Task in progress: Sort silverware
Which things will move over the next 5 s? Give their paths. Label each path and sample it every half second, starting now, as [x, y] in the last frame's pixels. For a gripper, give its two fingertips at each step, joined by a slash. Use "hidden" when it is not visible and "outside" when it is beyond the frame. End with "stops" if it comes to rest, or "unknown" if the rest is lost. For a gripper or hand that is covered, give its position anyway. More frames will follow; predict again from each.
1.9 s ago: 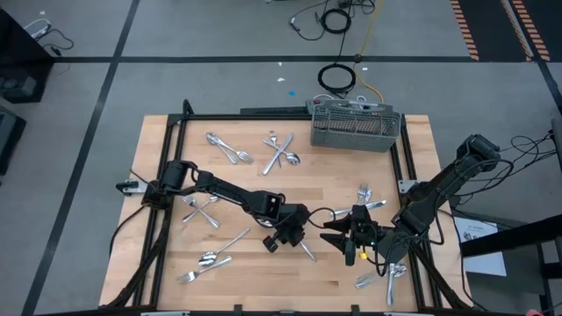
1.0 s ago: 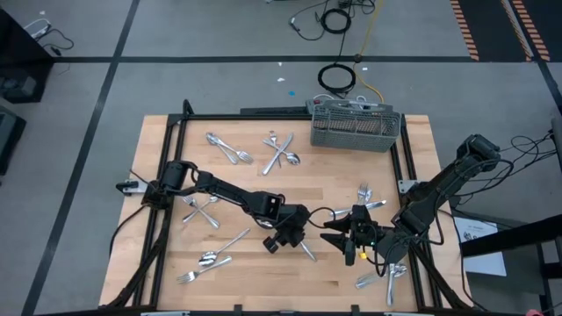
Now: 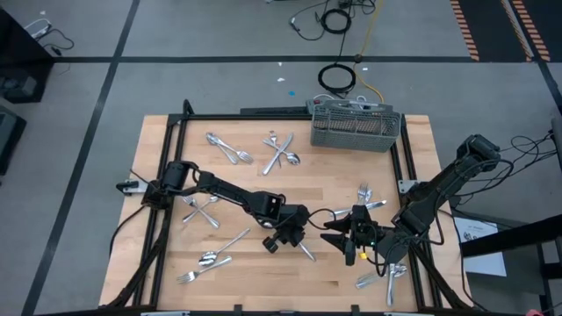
silver table knife: [296, 236] [296, 236] [296, 236] [296, 237] [296, 237] [297, 237] [297, 236] [298, 235] [297, 231] [296, 223] [298, 220]
silver spoon: [280, 221] [280, 221] [280, 221] [280, 221] [280, 221] [280, 221] [280, 221] [281, 221] [279, 217] [274, 208] [270, 202]
robot's left gripper: [295, 239]/[292, 242] [295, 238]/[292, 241] [295, 238]/[292, 241] [296, 238]/[292, 242] [296, 238]/[293, 242] [296, 238]/[293, 241] [297, 238]/[294, 240] [298, 237]/[296, 240] [297, 233]/[295, 236] [301, 227]/[299, 230] [302, 226]/[299, 229]

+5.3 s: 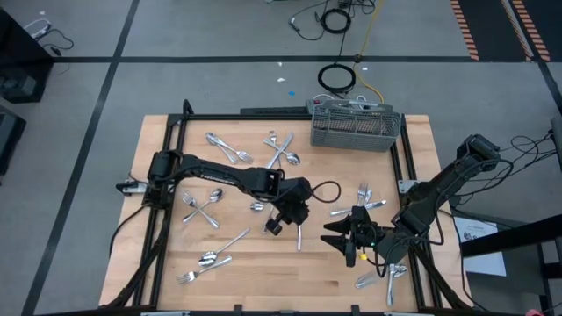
robot's left gripper: [303, 219]/[301, 222] [303, 212]/[296, 216] [304, 220]/[295, 224] [300, 220]/[294, 223] [297, 222]/[293, 224] [290, 226]/[287, 227] [291, 226]/[287, 229] [290, 226]/[286, 229] [288, 227]/[286, 229] [293, 228]/[291, 229] [295, 228]/[293, 229]

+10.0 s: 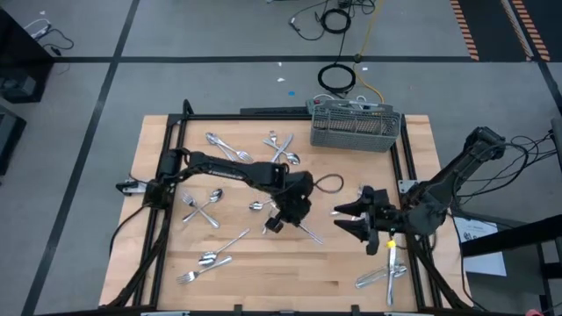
silver table knife: [299, 225] [301, 223] [317, 218] [325, 208] [334, 198] [336, 195] [335, 198] [334, 200] [334, 201] [338, 203] [343, 204]
robot's left gripper: [299, 223]/[296, 226] [299, 222]/[297, 223] [314, 216]/[312, 217] [333, 183]/[332, 184] [333, 191]/[334, 191] [333, 198]/[333, 199] [333, 201]/[333, 202] [331, 203]/[331, 204] [328, 208]/[327, 209] stops
robot's right gripper: [335, 220]/[335, 208] [368, 199]/[364, 184] [379, 200]/[375, 183] [370, 197]/[370, 180] [364, 198]/[365, 180] [352, 210]/[350, 195] [344, 206]/[342, 192] [344, 205]/[342, 190] [344, 205]/[343, 194] [345, 202]/[344, 200] [350, 208]/[350, 208]

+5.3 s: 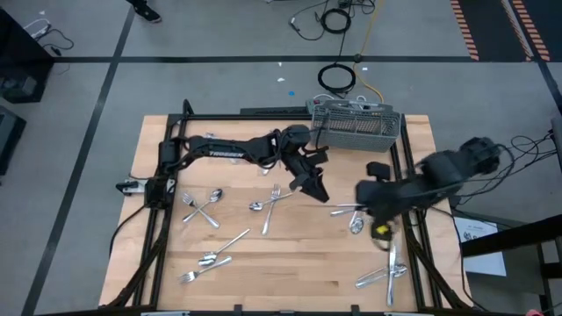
silver table knife: [346, 205] [352, 181] [359, 157] [364, 133] [348, 126] [340, 125] [339, 125] [339, 125] [336, 113] [332, 105] [329, 110]
robot's left gripper: [328, 199]/[326, 202] [344, 170]/[340, 174] [355, 158]/[352, 164] [351, 141]/[347, 147] [349, 141]/[346, 146] [351, 140]/[348, 145] [352, 139]/[350, 144] [352, 143]/[352, 144] [348, 125]/[348, 126] [332, 101]/[333, 102] [327, 102]/[328, 103]
robot's right gripper: [359, 207]/[359, 207] [357, 217]/[357, 217] [364, 195]/[364, 195] [359, 161]/[359, 161] [344, 156]/[344, 156] [338, 152]/[338, 152] [336, 152]/[336, 152] [335, 155]/[337, 151] [342, 157]/[355, 144] [344, 165]/[357, 153] [343, 169]/[355, 158]

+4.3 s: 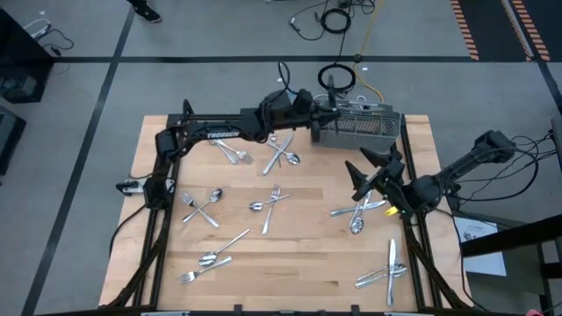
silver table knife: [334, 104] [330, 108] [327, 113] [324, 118] stops
robot's left gripper: [340, 112]/[340, 113] [326, 95]/[327, 96] [328, 106]/[328, 107] [325, 103]/[330, 108] [317, 90]/[322, 97] [276, 117]/[281, 124] [273, 136]/[278, 142] [276, 142]/[282, 148] [275, 151]/[281, 157] stops
robot's right gripper: [346, 161]/[360, 149] [343, 169]/[355, 158] [343, 169]/[354, 158] [342, 170]/[353, 159] [342, 171]/[353, 159] [341, 171]/[353, 159] [337, 174]/[348, 161] stops

